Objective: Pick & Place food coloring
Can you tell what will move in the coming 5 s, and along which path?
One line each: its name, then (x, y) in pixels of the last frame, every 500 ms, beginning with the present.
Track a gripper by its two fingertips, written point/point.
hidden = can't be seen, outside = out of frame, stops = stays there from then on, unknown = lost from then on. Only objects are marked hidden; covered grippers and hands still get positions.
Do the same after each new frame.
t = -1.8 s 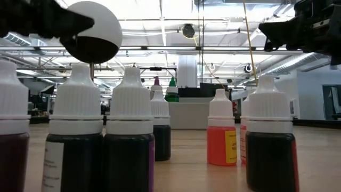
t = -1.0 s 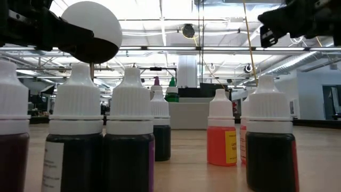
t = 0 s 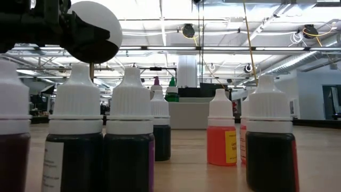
red food coloring bottle with white cap: (253, 127) (253, 127) (253, 127) (253, 127) (253, 127) (253, 127) (253, 127) (251, 127) (248, 116) (247, 89) (263, 67)
robot's left gripper: (111, 33)/(111, 32) (111, 38)/(111, 37) (110, 36)/(110, 34) (110, 37)/(110, 35) (110, 38)/(110, 37) (110, 39)/(110, 37) (110, 39)/(110, 38) (110, 41)/(109, 40) (110, 42)/(109, 41) stops
robot's right gripper: outside (187, 42)/(187, 42) (260, 20)/(230, 32) (269, 73)/(221, 80) (273, 110)/(227, 109) (260, 114)/(221, 114) (255, 124)/(221, 123) (248, 123)/(227, 123) (242, 123)/(234, 122) (242, 84)/(234, 86) (251, 38)/(243, 41)

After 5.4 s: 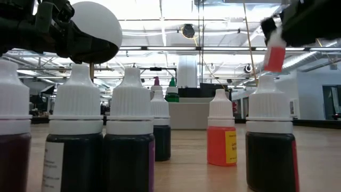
red food coloring bottle with white cap: (275, 51) (280, 75) (277, 72) (230, 50) (200, 57) (192, 96) hidden hidden hidden hidden hidden
bottle with purple nozzle: (157, 102) (157, 102) (157, 102) (157, 102) (157, 102) (157, 102) (160, 101) (163, 101) stops
green bottle with green nozzle: (172, 102) (172, 102) (172, 102) (172, 102) (172, 102) (172, 102) (176, 102) (178, 102) stops
robot's left gripper: (110, 45)/(109, 43) (110, 46)/(110, 45) (110, 46)/(110, 45) (110, 46)/(110, 45) (110, 46)/(110, 45) (110, 47)/(110, 46) (110, 47)/(110, 46) (110, 47)/(110, 46) (110, 48)/(110, 46) (111, 75)/(111, 75) (139, 108)/(139, 108)
robot's right gripper: (277, 41)/(271, 44) (282, 70)/(278, 71) (279, 67)/(276, 69) (227, 35)/(226, 36) (200, 52)/(200, 53) (191, 93)/(192, 93) (186, 113)/(187, 113) (185, 116)/(187, 116) (187, 103)/(189, 103) (219, 82)/(219, 82) (245, 110)/(245, 110)

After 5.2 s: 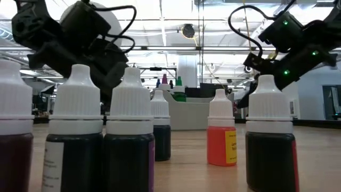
bottle with purple nozzle: (165, 101) (162, 101) (159, 101) (156, 101) stops
green bottle with green nozzle: (180, 102) (177, 102) (173, 102) (171, 102) stops
robot's left gripper: (141, 112)/(141, 112) (141, 113)/(141, 113) (142, 113)/(143, 113) (144, 111)/(144, 111) (143, 112)/(143, 112) (135, 103)/(136, 103) (124, 45)/(124, 45) (125, 36)/(125, 36) (131, 37)/(131, 36) (125, 30)/(125, 30) (127, 20)/(127, 20)
robot's right gripper: (238, 110)/(238, 110) (231, 108)/(231, 108) (228, 118)/(228, 118) (226, 121)/(226, 121) (225, 119)/(225, 119) (241, 99)/(241, 99) (260, 52)/(260, 52) outside outside outside outside

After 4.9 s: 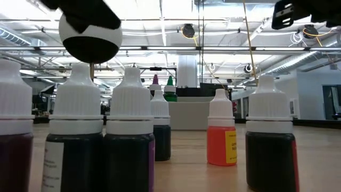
dark food coloring bottle with white cap: hidden hidden hidden hidden hidden hidden hidden hidden (139, 51) (168, 39) (196, 47)
robot's left gripper: (121, 23)/(121, 23) (133, 26)/(133, 25) (143, 50)/(142, 45) (136, 82)/(124, 70) (141, 98)/(127, 94) (137, 120)/(122, 126) (138, 123)/(128, 126) (133, 125)/(128, 126) (145, 57)/(143, 53) (177, 36)/(178, 32) (199, 45)/(200, 44)
robot's right gripper: outside (290, 22)/(290, 22) (287, 32)/(287, 32) (276, 46)/(276, 46) stops

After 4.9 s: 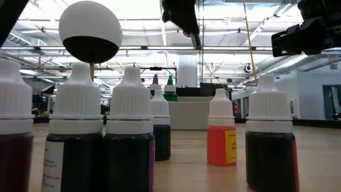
dark food coloring bottle with white cap: (195, 37) (198, 85) hidden hidden hidden hidden hidden hidden hidden hidden hidden
robot's left gripper: (198, 36)/(199, 34) (200, 84)/(201, 83) (205, 97)/(207, 96) (201, 112)/(203, 112) (198, 115)/(199, 115) (197, 115)/(198, 115) (198, 114)/(201, 115) (200, 83)/(204, 83) (186, 48)/(186, 47) (148, 111)/(148, 112) (154, 117)/(154, 117)

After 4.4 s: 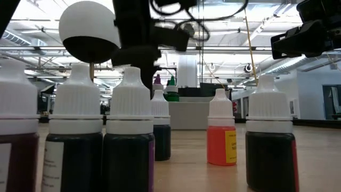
bottle with purple nozzle: (158, 101) hidden hidden (173, 98) hidden hidden hidden hidden hidden hidden hidden
robot's left gripper: (152, 105)/(152, 105) (154, 117)/(154, 117) (153, 118)/(153, 119) (118, 78)/(118, 78) (125, 75)/(125, 75) (134, 69)/(134, 68) (143, 69)/(143, 68) (144, 72)/(144, 72) (147, 58)/(147, 58) (163, 52)/(159, 33) (162, 102)/(152, 90)

